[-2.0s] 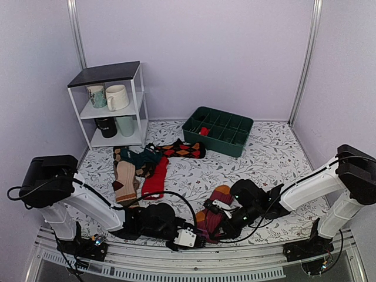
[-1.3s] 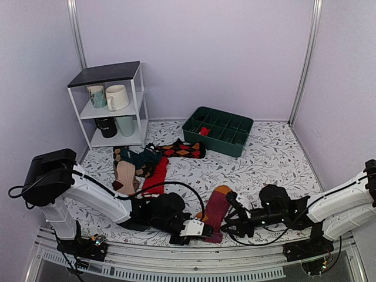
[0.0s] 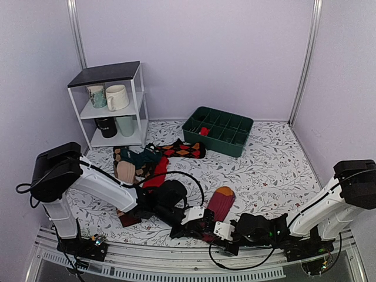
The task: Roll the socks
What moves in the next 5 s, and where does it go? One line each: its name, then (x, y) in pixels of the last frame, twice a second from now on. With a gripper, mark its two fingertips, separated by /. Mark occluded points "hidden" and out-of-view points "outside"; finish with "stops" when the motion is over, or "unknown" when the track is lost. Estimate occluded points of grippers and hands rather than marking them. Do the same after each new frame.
robot's left gripper: (202, 235)/(202, 237) (187, 222)/(186, 230) (199, 221)/(197, 233) (201, 226)/(199, 236) (202, 232)/(202, 234) (199, 234)/(199, 235) (199, 235)/(199, 236) (199, 231)/(198, 238) (186, 211)/(185, 228) (199, 225)/(195, 242) (199, 228)/(196, 241)
robot's right gripper: (207, 242)/(209, 235) (209, 234)/(211, 231) (209, 233)/(210, 232) (209, 234)/(210, 233) (211, 234)/(213, 231) (220, 240)/(223, 227) (209, 246)/(213, 231) (207, 238)/(208, 235) (212, 235)/(213, 233) (208, 236)/(209, 234) (207, 236)/(208, 235)

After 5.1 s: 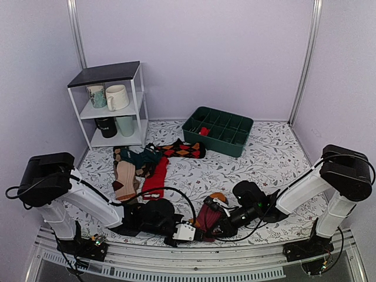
robot's left gripper: (198, 232)/(197, 237) (201, 234)/(201, 236) (204, 234)/(204, 235) (204, 234)/(203, 236) (189, 224)/(188, 238) (197, 224)/(196, 239) (199, 226)/(197, 241) (201, 234)/(201, 236) (206, 232)/(206, 234) stops
robot's right gripper: (207, 237)/(208, 236) (216, 230)/(221, 222) (218, 243)/(221, 227) (211, 239)/(213, 229) (209, 234)/(209, 232) (210, 234)/(211, 233) (211, 235)/(212, 235) (212, 236)/(213, 234) (224, 231)/(228, 220) (215, 244)/(218, 229) (213, 240)/(218, 228)

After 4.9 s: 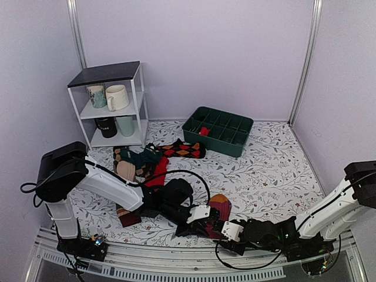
maroon and orange sock pair: (218, 217) (217, 217) (215, 220) (212, 223) (211, 224) stops
robot's left gripper: (206, 233)/(206, 235) (204, 226)/(204, 232) (193, 217)/(192, 233) (205, 226)/(200, 242) (205, 232)/(200, 245) (204, 235)/(203, 239) (205, 232)/(204, 236) (205, 233)/(204, 236) (205, 233)/(205, 236) (205, 233)/(205, 236) (200, 224)/(199, 236)
robot's right gripper: (214, 241)/(219, 228) (214, 234)/(215, 232) (214, 234)/(215, 232) (211, 239)/(211, 238) (210, 239)/(210, 238) (208, 239)/(211, 235) (223, 234)/(228, 221) (217, 239)/(221, 224) (216, 244)/(220, 227) (213, 242)/(216, 228) (212, 234)/(213, 232)

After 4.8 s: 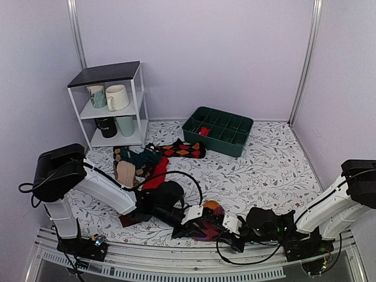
maroon and orange sock pair: (211, 221) (209, 221) (208, 221) (208, 221) (210, 222) (215, 222) (220, 223) stops
robot's left gripper: (205, 232)/(205, 235) (195, 220)/(194, 233) (198, 224)/(196, 238) (199, 227)/(197, 240) (201, 233)/(201, 234) (206, 232)/(206, 233) (210, 232)/(210, 234) stops
robot's right gripper: (213, 236)/(214, 233) (212, 233)/(213, 231) (208, 234)/(209, 233) (209, 235)/(209, 233) (209, 235)/(210, 233) (225, 225)/(230, 214) (215, 243)/(219, 227) (213, 245)/(219, 230) (214, 243)/(222, 232) (239, 235)/(246, 224) (224, 247)/(232, 232)

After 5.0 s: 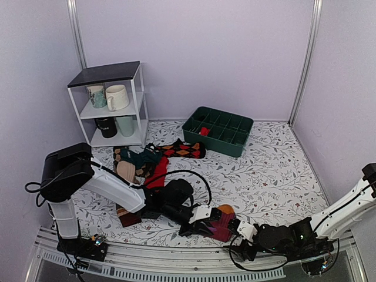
robot's left gripper: (211, 232)/(210, 234) (211, 232)/(210, 234) (211, 232)/(210, 234) (208, 229)/(208, 232) (192, 220)/(190, 234) (202, 221)/(199, 236) (205, 230)/(201, 244) (207, 225)/(203, 240) (211, 224)/(207, 239) (206, 220)/(203, 236) (209, 222)/(205, 240)
robot's right gripper: (223, 247)/(230, 232) (219, 247)/(225, 230) (217, 246)/(223, 231) (216, 239)/(218, 236) (217, 238)/(219, 236) (221, 240)/(223, 239) stops

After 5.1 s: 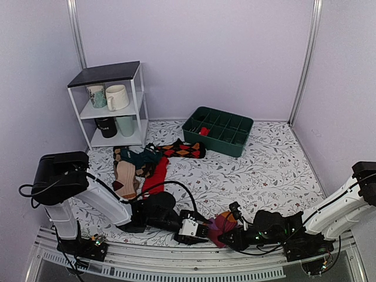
robot's left gripper: (211, 223)/(207, 240) (214, 225)/(209, 241) (214, 232)/(214, 234) stops
robot's right gripper: (220, 240)/(221, 240) (220, 240)/(221, 240) (220, 240)/(222, 239) (234, 227)/(242, 224) (242, 228)/(252, 224) (235, 226)/(245, 223) (228, 239)/(236, 229) (219, 243)/(227, 230) (222, 243)/(231, 231) (230, 244)/(240, 232) (223, 244)/(232, 230)

